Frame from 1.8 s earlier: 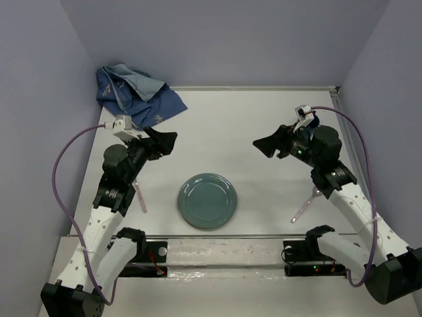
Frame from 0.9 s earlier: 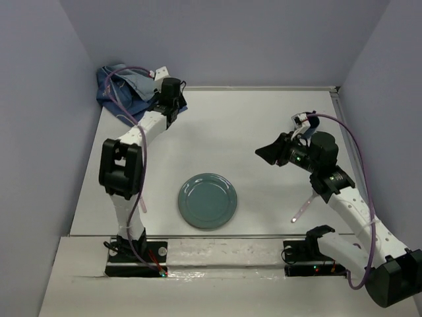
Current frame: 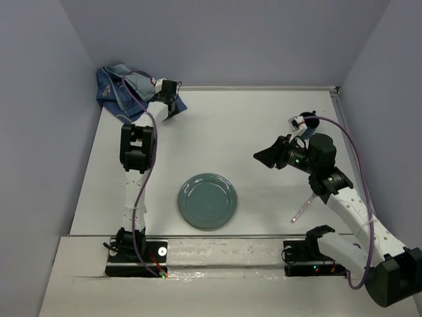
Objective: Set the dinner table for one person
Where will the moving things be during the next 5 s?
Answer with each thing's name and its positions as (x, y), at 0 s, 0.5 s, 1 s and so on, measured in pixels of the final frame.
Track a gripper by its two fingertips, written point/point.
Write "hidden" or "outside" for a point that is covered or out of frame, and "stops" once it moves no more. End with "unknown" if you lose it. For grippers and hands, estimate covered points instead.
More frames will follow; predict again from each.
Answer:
blue cloth placemat: (137, 98) (138, 98) (138, 98) (139, 98) (141, 98) (170, 108) (206, 124) stops
robot's left gripper: (166, 115)/(173, 113) (183, 113)/(183, 113) (179, 114)/(189, 112) (163, 116)/(175, 115) (174, 114)/(174, 114) (215, 128)/(215, 128) (214, 131)/(229, 130) (186, 150)/(199, 144) (196, 147)/(204, 141) (201, 144)/(206, 141) (204, 143)/(204, 143)
robot's right gripper: (253, 155)/(257, 153) (249, 151)/(256, 150) (248, 146)/(256, 146) (248, 145)/(255, 145) (247, 145)/(255, 145) (245, 144)/(254, 146) (253, 145)/(263, 149) (251, 137)/(257, 140) (253, 136)/(255, 137) (253, 136)/(255, 137) (255, 138)/(255, 138)

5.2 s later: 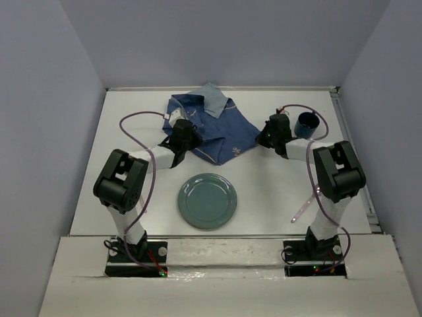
blue cloth placemat: (211, 125) (216, 127) (224, 126) (207, 114) (209, 53) (208, 116) (208, 127) (212, 135) (213, 138) (213, 140) (214, 141)
robot's left gripper: (201, 136)/(201, 136) (170, 113)/(170, 113) (134, 76)/(134, 76) (133, 52)/(133, 52) (118, 32)/(118, 32) (147, 137)/(147, 137) (147, 151)/(147, 151) (148, 164)/(148, 164) (146, 162)/(146, 162) (144, 168)/(149, 161) (139, 150)/(150, 140)
robot's right gripper: (258, 138)/(258, 138) (276, 122)/(276, 122) (310, 86)/(310, 86) (278, 57)/(278, 57) (294, 23)/(294, 23) (264, 142)/(264, 142) (265, 154)/(265, 154) (269, 164)/(269, 164) (273, 168)/(273, 168) (272, 169)/(277, 172) (259, 168)/(271, 171)

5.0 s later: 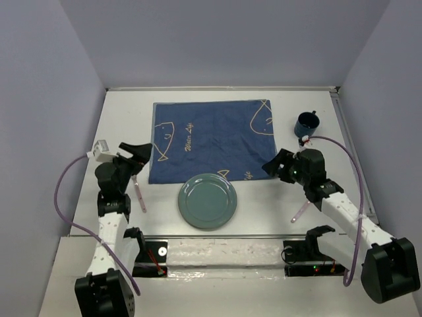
dark blue mug: (307, 125) (307, 125) (307, 125) (307, 125) (307, 125) (307, 125) (305, 123) (304, 122) (304, 120) (300, 112) (264, 84)
robot's left gripper: (139, 154)/(150, 143) (157, 139)/(174, 137) (157, 141)/(175, 141) (157, 143)/(175, 142) (164, 154)/(179, 149) (157, 153)/(173, 146) (162, 148)/(181, 146) (165, 148)/(184, 149) stops
robot's right gripper: (261, 167)/(273, 171) (250, 174)/(250, 174) (268, 166)/(268, 166) (260, 135)/(260, 135) (253, 139)/(253, 139) (269, 122)/(275, 125) (321, 127)/(331, 136) (318, 126)/(326, 133) (313, 123)/(319, 128) (310, 115)/(310, 115) (277, 85)/(277, 85)

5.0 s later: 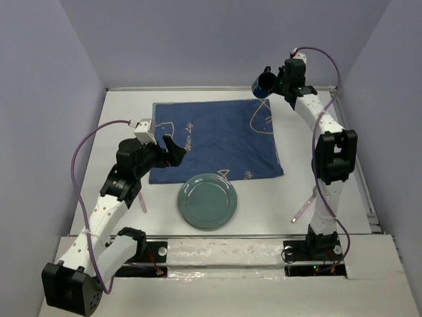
dark blue mug: (264, 84) (260, 104) stops
teal plate: (207, 201) (207, 201) (207, 201) (207, 201) (207, 201) (207, 201) (205, 200) (204, 185) (207, 138) (210, 138) (212, 139)
robot's left gripper: (166, 149)/(185, 150) (166, 149)/(185, 150) (166, 149)/(185, 150) (166, 149)/(185, 150) (161, 147)/(180, 147) (157, 145)/(177, 145) stops
robot's right gripper: (276, 85)/(277, 85) (271, 104)/(271, 104) (269, 105)/(269, 105) (263, 95)/(273, 98) (250, 153)/(256, 153) (237, 204)/(243, 206) (227, 199)/(227, 199) (227, 187)/(227, 187) (225, 143)/(225, 143) (228, 143)/(228, 143) (227, 142)/(230, 146)

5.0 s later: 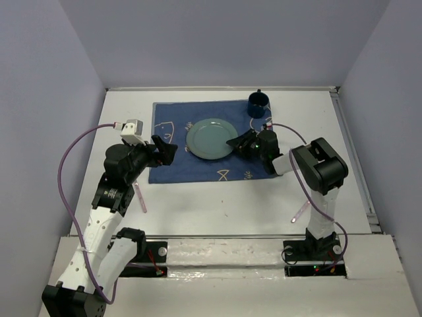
pink-handled spoon: (310, 201) (310, 201) (310, 201) (310, 201) (307, 199) (305, 197) (299, 161) (262, 147) (253, 145) stops
robot's left gripper: (156, 145)/(176, 145) (159, 145)/(179, 147) (170, 149)/(189, 157) (172, 157)/(191, 168) (173, 159)/(192, 171) (173, 158)/(192, 170) (173, 156)/(193, 166) (167, 153)/(189, 159) (163, 151)/(185, 155) (163, 151)/(184, 153) (146, 155)/(166, 150)
robot's right gripper: (227, 142)/(230, 146) (242, 140)/(251, 146) (291, 172)/(298, 178) (308, 196)/(318, 207) (304, 199)/(311, 207) (303, 197)/(304, 198) (308, 167)/(309, 168) (261, 147)/(261, 147) (253, 147)/(254, 147) (256, 147)/(257, 147) (250, 139)/(263, 139)

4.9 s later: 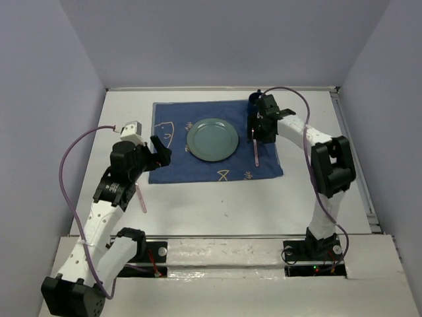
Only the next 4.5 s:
pink-handled fork: (137, 188) (137, 188) (137, 187) (137, 187) (154, 155) (173, 148) stops
robot's left gripper: (150, 155)/(171, 151) (134, 181)/(151, 168) (133, 190)/(144, 181) (138, 187)/(138, 187) (150, 148)/(150, 148) (176, 144)/(177, 144) (175, 143)/(176, 143) (176, 143)/(176, 143) (175, 145)/(178, 145) (159, 115)/(180, 113)
robot's right gripper: (249, 141)/(263, 142) (247, 142)/(260, 143) (250, 134)/(262, 135) (256, 132)/(268, 133) (257, 134)/(269, 135) (258, 138)/(267, 139) (257, 138)/(267, 140) (257, 138)/(266, 140) (256, 138)/(267, 140) (254, 130)/(273, 133)

